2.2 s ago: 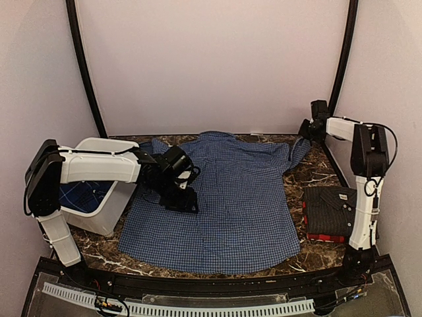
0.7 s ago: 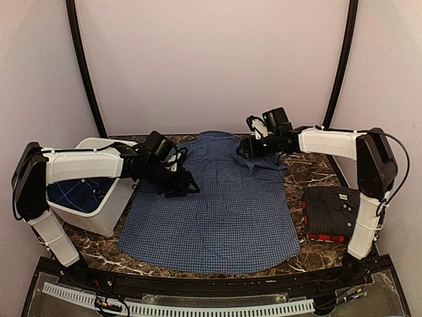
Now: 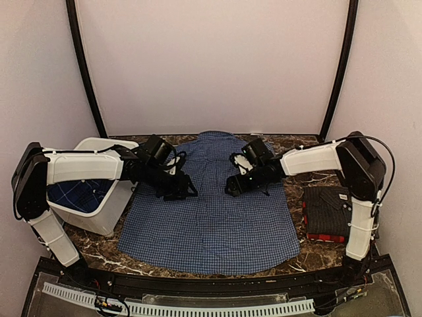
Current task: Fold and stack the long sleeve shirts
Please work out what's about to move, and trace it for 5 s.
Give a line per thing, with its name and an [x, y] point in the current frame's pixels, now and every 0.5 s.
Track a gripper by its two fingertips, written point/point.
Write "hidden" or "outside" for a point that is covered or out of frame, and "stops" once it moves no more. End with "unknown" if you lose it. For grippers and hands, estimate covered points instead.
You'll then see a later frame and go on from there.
robot's left gripper: [186, 198]/[197, 194] [187, 197]/[198, 193] [187, 197]/[197, 193] [187, 197]/[197, 193] [186, 196]/[197, 193] [185, 194]/[195, 191] [188, 186]/[197, 178] [201, 184]/[208, 170] [204, 193]/[211, 177] [205, 202]/[212, 188] [211, 193]/[211, 192]
robot's right gripper: [227, 191]/[243, 185] [230, 185]/[250, 179] [238, 170]/[257, 170] [247, 165]/[260, 172] [247, 170]/[256, 178] [252, 168]/[252, 168] [234, 159]/[234, 159] [222, 181]/[222, 181] [215, 191]/[215, 191] [215, 196]/[215, 196] [214, 198]/[217, 194]

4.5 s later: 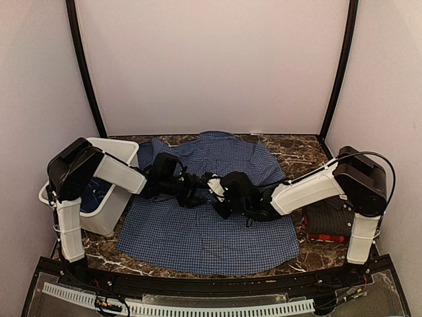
blue checked long sleeve shirt: [210, 206] [210, 206] [210, 206] [209, 206] [208, 206] [208, 205] [205, 204] [201, 202] [197, 201] [194, 200] [193, 201]
robot's left gripper: [206, 202]/[212, 188] [212, 189]/[212, 189] [219, 156]/[219, 156] [203, 144]/[203, 144] [190, 136]/[190, 136] [189, 134]/[189, 134] [188, 115]/[188, 115] [178, 101]/[178, 101] [176, 103]/[176, 103] [171, 100]/[171, 100] [168, 102]/[168, 101]
robot's right gripper: [215, 197]/[215, 197] [214, 198]/[219, 193] [239, 181]/[256, 176] [273, 206]/[290, 208] [289, 230]/[303, 233] [295, 244]/[300, 246] [289, 232]/[289, 232] [250, 237]/[250, 237] [234, 244]/[234, 244] [230, 246]/[230, 246] [222, 243]/[222, 243]

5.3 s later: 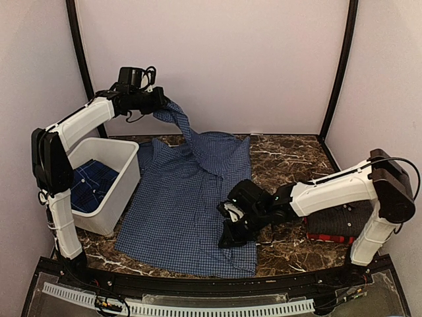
robot's left gripper: [169, 102]/[169, 102] [173, 112]/[173, 112] [186, 125]/[186, 125] [210, 153]/[210, 153] [223, 186]/[223, 186] [233, 220]/[233, 220] [229, 232]/[234, 236] [228, 221]/[235, 225] [194, 184]/[202, 182] [201, 175]/[209, 173] [205, 180]/[213, 176]
robot's right gripper: [219, 247]/[219, 247] [216, 249]/[221, 249] [222, 194]/[241, 197] [253, 161]/[274, 168] [255, 162]/[276, 168] [256, 167]/[278, 173] [256, 169]/[278, 175] [256, 172]/[273, 177] [238, 157]/[243, 159] [229, 149]/[233, 151] [235, 147]/[242, 150]

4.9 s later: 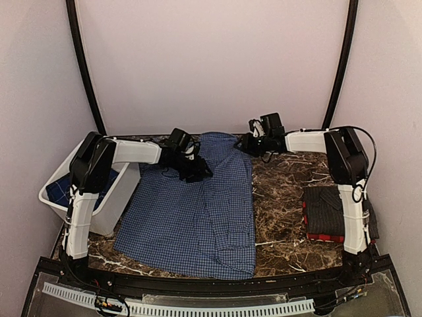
blue checked long sleeve shirt: [191, 208] [191, 208] [191, 208] [191, 208] [191, 208] [191, 208] [191, 208] [191, 208] [193, 207] [205, 204] [224, 199]
robot's left gripper: [204, 180]/[212, 176] [211, 179]/[213, 178] [210, 175]/[210, 175] [209, 174]/[209, 174] [207, 174]/[207, 174] [202, 182]/[203, 181] [196, 178]/[202, 174] [196, 173]/[200, 171] [191, 160]/[196, 158] [182, 160]/[187, 159] [182, 191]/[188, 191]
robot's right gripper: [234, 146]/[241, 150] [235, 153]/[242, 157] [236, 153]/[241, 156] [232, 155]/[236, 158] [235, 157]/[235, 157] [239, 149]/[239, 149] [239, 151]/[244, 153] [230, 155]/[236, 157] [228, 171]/[234, 174] [245, 167]/[250, 171] [263, 163]/[269, 166]

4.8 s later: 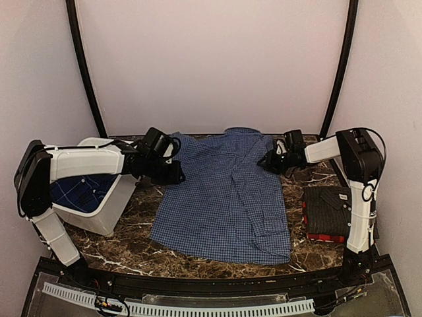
blue checked long sleeve shirt: [223, 199] [228, 199] [233, 199] stops
robot's left gripper: [180, 180]/[185, 179] [183, 215]/[188, 216] [187, 228]/[191, 230] [180, 230]/[188, 232] [172, 176]/[183, 177] [160, 174]/[170, 173] [163, 177]/[172, 176] [167, 175]/[167, 175] [164, 160]/[165, 160] [156, 126]/[156, 126] [174, 114]/[175, 114]
robot's right gripper: [259, 164]/[264, 168] [266, 162]/[272, 166] [266, 164]/[273, 168] [261, 162]/[269, 166] [259, 145]/[270, 149] [260, 138]/[270, 142] [260, 144]/[271, 148] [261, 144]/[272, 148] [261, 145]/[272, 149] [262, 143]/[273, 147] [250, 143]/[264, 146]

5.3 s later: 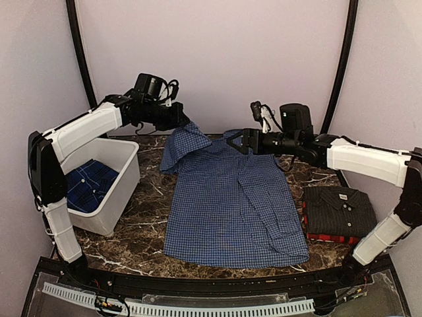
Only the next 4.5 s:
robot's left gripper: [189, 122]/[189, 122] [197, 123]/[197, 123] [199, 125]/[200, 124] [204, 131]/[204, 131] [203, 137]/[207, 135] [175, 154]/[186, 150] [160, 217]/[169, 215] [160, 251]/[168, 250] [163, 252]/[167, 251] [170, 254]/[170, 254]
robot's right gripper: [226, 142]/[241, 142] [198, 168]/[215, 170] [194, 148]/[210, 150] [201, 148]/[212, 148] [208, 145]/[208, 145] [213, 138]/[213, 138] [210, 121]/[210, 121] [208, 105]/[208, 105] [207, 97]/[207, 97] [207, 91]/[207, 91]

